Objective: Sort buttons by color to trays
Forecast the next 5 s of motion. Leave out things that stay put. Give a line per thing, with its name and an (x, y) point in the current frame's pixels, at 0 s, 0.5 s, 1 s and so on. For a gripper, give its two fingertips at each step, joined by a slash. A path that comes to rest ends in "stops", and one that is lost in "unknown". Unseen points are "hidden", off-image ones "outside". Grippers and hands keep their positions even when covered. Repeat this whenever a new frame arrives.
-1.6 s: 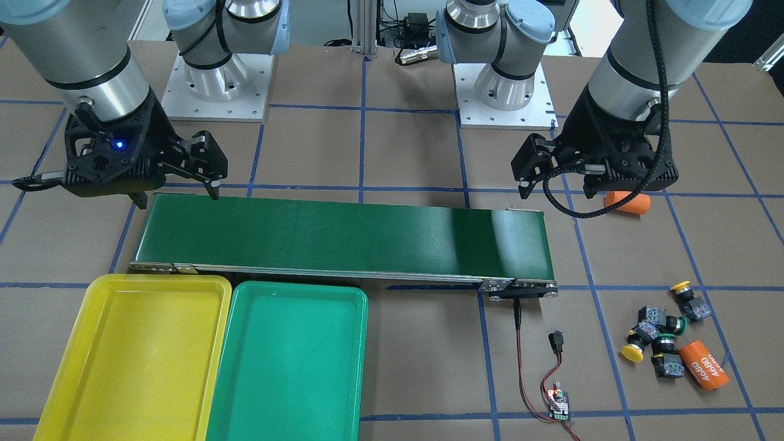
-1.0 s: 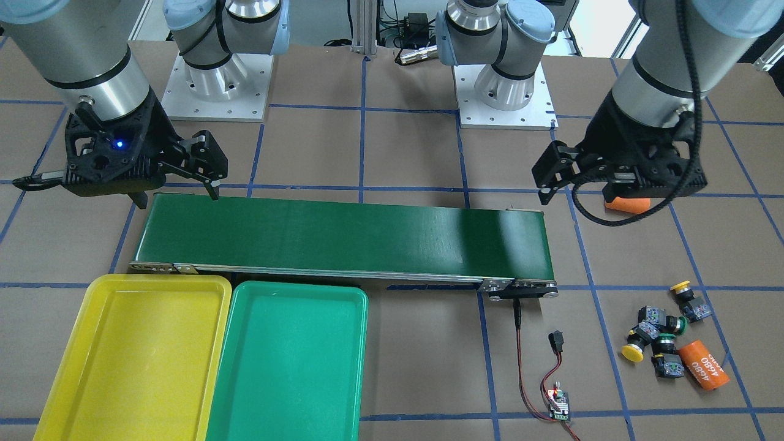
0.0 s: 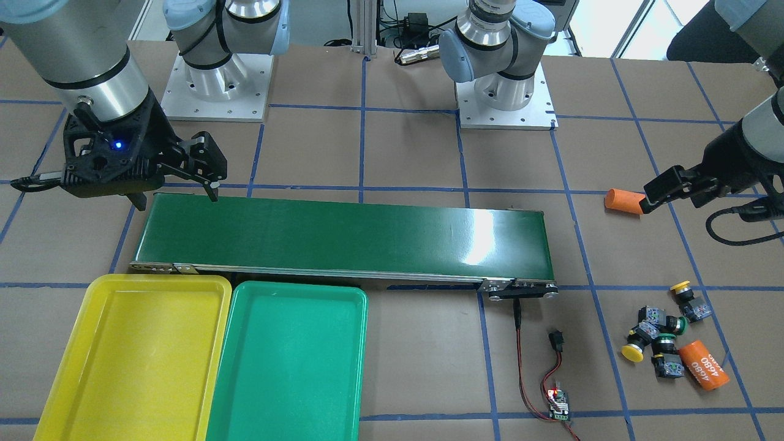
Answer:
plain orange cylinder: (627, 202) (627, 202) (627, 202) (627, 202) (627, 202) (627, 202) (627, 202) (627, 202) (627, 213) (626, 230) (625, 248)
robot's left gripper: (690, 204)/(643, 210) (692, 201)/(647, 208) (693, 203)/(649, 211) (700, 187)/(663, 208) (685, 195)/(664, 225) (655, 195)/(638, 224) (652, 189)/(637, 218) (645, 190)/(631, 218) (633, 192)/(622, 217) (634, 202)/(628, 218) (632, 240)/(629, 259)

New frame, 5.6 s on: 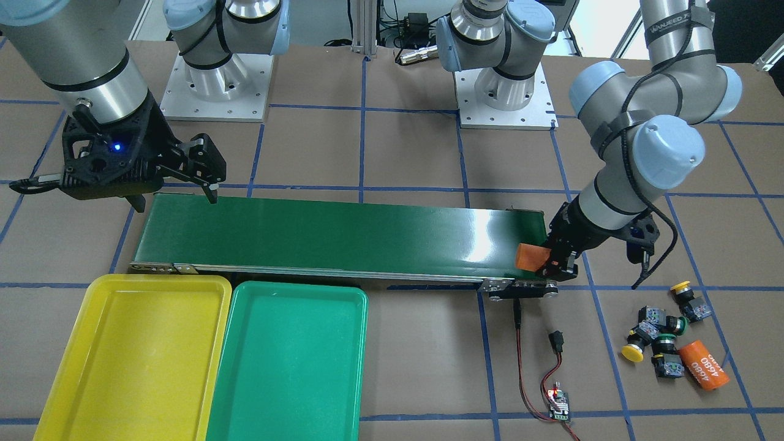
plain orange cylinder: (537, 258) (522, 246) (510, 238) (502, 238) (494, 238) (486, 239) (478, 239) (470, 239) (462, 239) (454, 238) (445, 238)
orange cylinder marked 4680: (703, 364) (703, 364) (703, 364) (703, 364) (703, 364) (703, 364) (704, 363) (705, 363) (692, 350) (657, 316) (614, 282)
robot's left gripper: (542, 253)/(540, 275) (516, 233)/(513, 254) (517, 227)/(512, 253) (575, 229)/(565, 268) (709, 307)/(682, 338) (766, 393)/(727, 410) (741, 383)/(703, 397) (727, 362)/(693, 376) (710, 353)/(693, 362) (710, 335)/(694, 350) (611, 267)/(597, 291)

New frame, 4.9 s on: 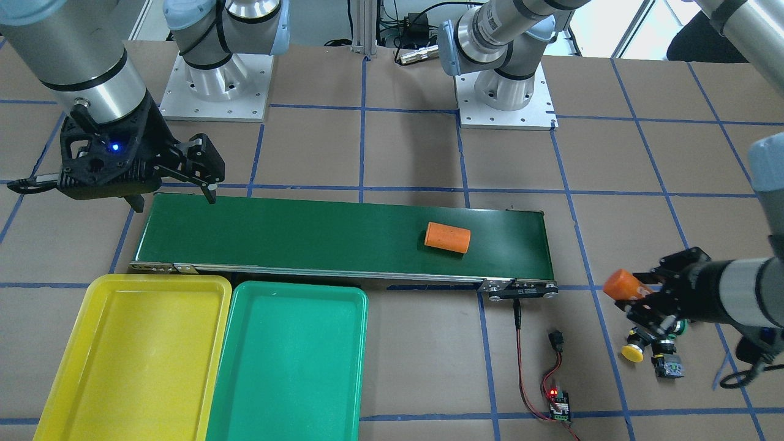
plain orange cylinder: (447, 238) (438, 238) (429, 237) (419, 237) (409, 236) (400, 235) (391, 235) (382, 234) (373, 234) (366, 234) (356, 233)
orange cylinder marked 4680: (628, 289) (560, 254) (511, 232) (494, 234) (483, 236) (473, 239) (464, 237) (455, 236) (447, 236) (440, 236) (430, 235)
robot's left gripper: (636, 282)/(622, 305) (555, 226)/(545, 251) (506, 226)/(501, 250) (496, 223)/(489, 250) (572, 240)/(549, 275) (675, 309)/(632, 327) (677, 351)/(629, 337) (658, 361)/(615, 336) (652, 360)/(609, 334) (646, 361)/(604, 336) (644, 361)/(609, 341)

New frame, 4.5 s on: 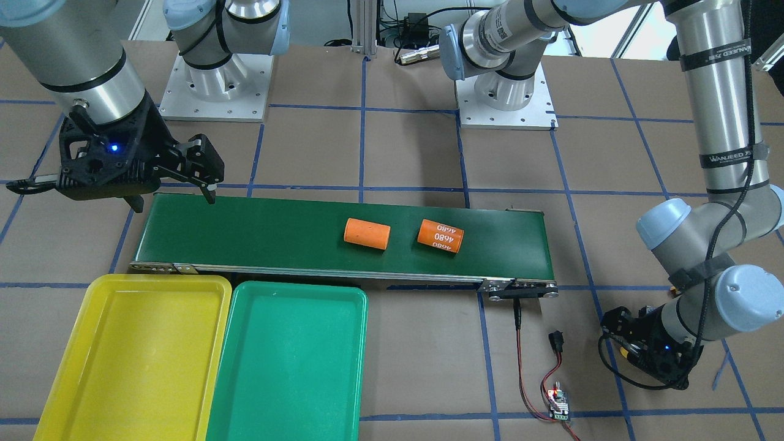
plain orange cylinder: (366, 234) (356, 233) (346, 233) (337, 233) (330, 232) (322, 230) (313, 230) (302, 229) (294, 229) (286, 228) (278, 228)
orange cylinder marked 4680: (440, 236) (430, 235) (420, 234) (410, 234) (403, 233) (396, 233) (386, 233) (376, 233) (367, 232) (359, 232) (351, 231)
yellow push button: (639, 341) (639, 340) (639, 339) (640, 328) (585, 287) (529, 247) (505, 241) (488, 243) (477, 243) (469, 243) (461, 242)
robot's left gripper: (646, 361)/(604, 336) (645, 361)/(609, 341) (641, 355)/(621, 344) (638, 338)/(622, 331) (570, 284)/(554, 283) (518, 247)/(504, 248) (504, 256)/(483, 256) (556, 269)/(512, 270) (663, 330)/(615, 331) (697, 359)/(652, 356) (686, 363)/(646, 360)

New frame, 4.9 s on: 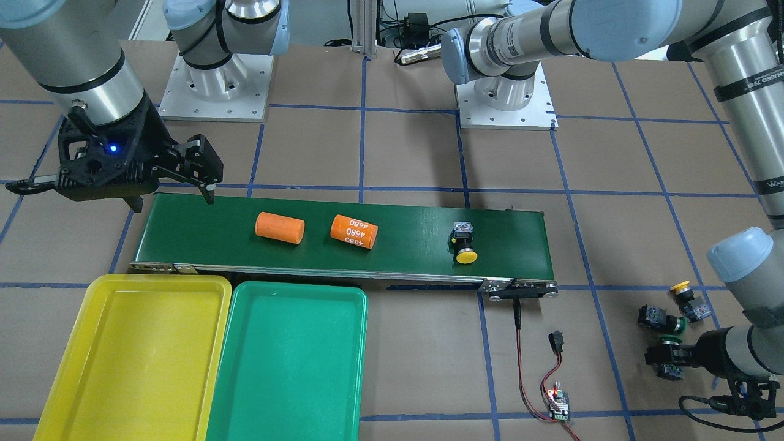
plain orange cylinder: (279, 228) (271, 227) (262, 227) (254, 226) (245, 226) (236, 225) (227, 225) (219, 224) (212, 224) (204, 224) (194, 223)
orange cylinder marked 4680: (353, 232) (345, 231) (337, 231) (328, 230) (319, 229) (310, 229) (302, 228) (294, 228) (288, 227) (280, 226) (271, 226)
yellow push button: (463, 243) (454, 242) (446, 242) (437, 241) (429, 241) (421, 241) (412, 241) (404, 240) (398, 239) (390, 239) (381, 238)
green push button: (668, 358) (626, 326) (585, 295) (547, 269) (519, 259) (498, 252) (489, 252) (481, 251) (475, 250) (468, 250) (458, 249)
robot's left gripper: (689, 363)/(647, 360) (668, 360)/(649, 359) (618, 323)/(599, 322) (540, 264)/(521, 266) (510, 254)/(491, 257) (543, 257)/(503, 264) (655, 280)/(611, 285) (683, 301)/(639, 296) (681, 296)/(646, 311) (673, 299)/(648, 326) (661, 301)/(643, 326)
robot's right gripper: (209, 198)/(143, 207) (210, 197)/(144, 207) (211, 197)/(145, 207) (210, 200)/(144, 209) (228, 199)/(165, 210) (242, 185)/(187, 195) (237, 176)/(185, 185) (235, 186)/(187, 190) (235, 199)/(187, 197) (241, 200)/(195, 198) (260, 203)/(216, 202)

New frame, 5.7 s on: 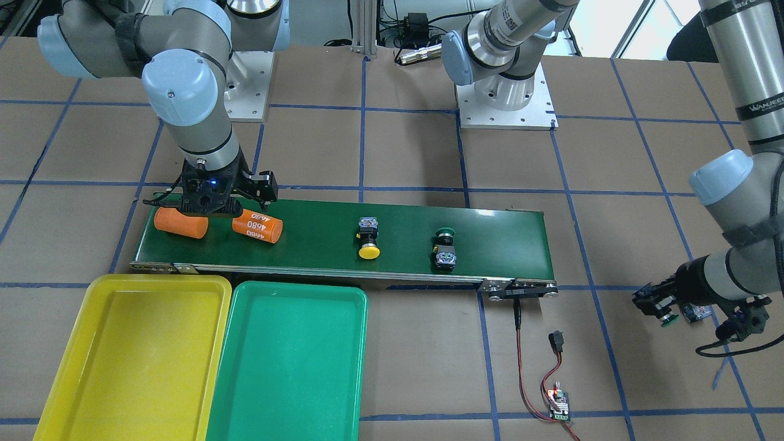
plain orange cylinder: (180, 222) (171, 222) (162, 222) (153, 222) (143, 219) (132, 215) (120, 210) stops
orange cylinder marked 4680: (257, 225) (248, 225) (239, 225) (230, 225) (221, 225) (213, 225) (204, 224) (195, 223) (187, 223) (179, 222) (173, 222)
yellow push button: (368, 238) (359, 237) (350, 237) (342, 236) (333, 236) (324, 236) (316, 235) (307, 235) (299, 235) (291, 234) (284, 234)
green push button: (445, 249) (436, 248) (427, 248) (418, 247) (409, 247) (400, 247) (392, 246) (383, 245) (375, 245) (367, 244) (360, 244)
green push button: (657, 307) (605, 290) (553, 272) (501, 255) (493, 255) (485, 255) (476, 255) (467, 254) (459, 253) (452, 253) (446, 252)
yellow push button: (690, 303) (690, 303) (690, 303) (690, 303) (690, 303) (690, 303) (690, 303) (688, 302) (662, 292) (623, 279) (592, 268)
robot's left gripper: (645, 293)/(632, 303) (577, 260)/(559, 264) (516, 248)/(497, 249) (515, 247)/(487, 249) (595, 254)/(550, 257) (706, 304)/(664, 315) (726, 311)/(691, 325) (707, 302)/(676, 316) (700, 305)/(686, 311) (671, 298)/(654, 303) (571, 272)/(553, 273)

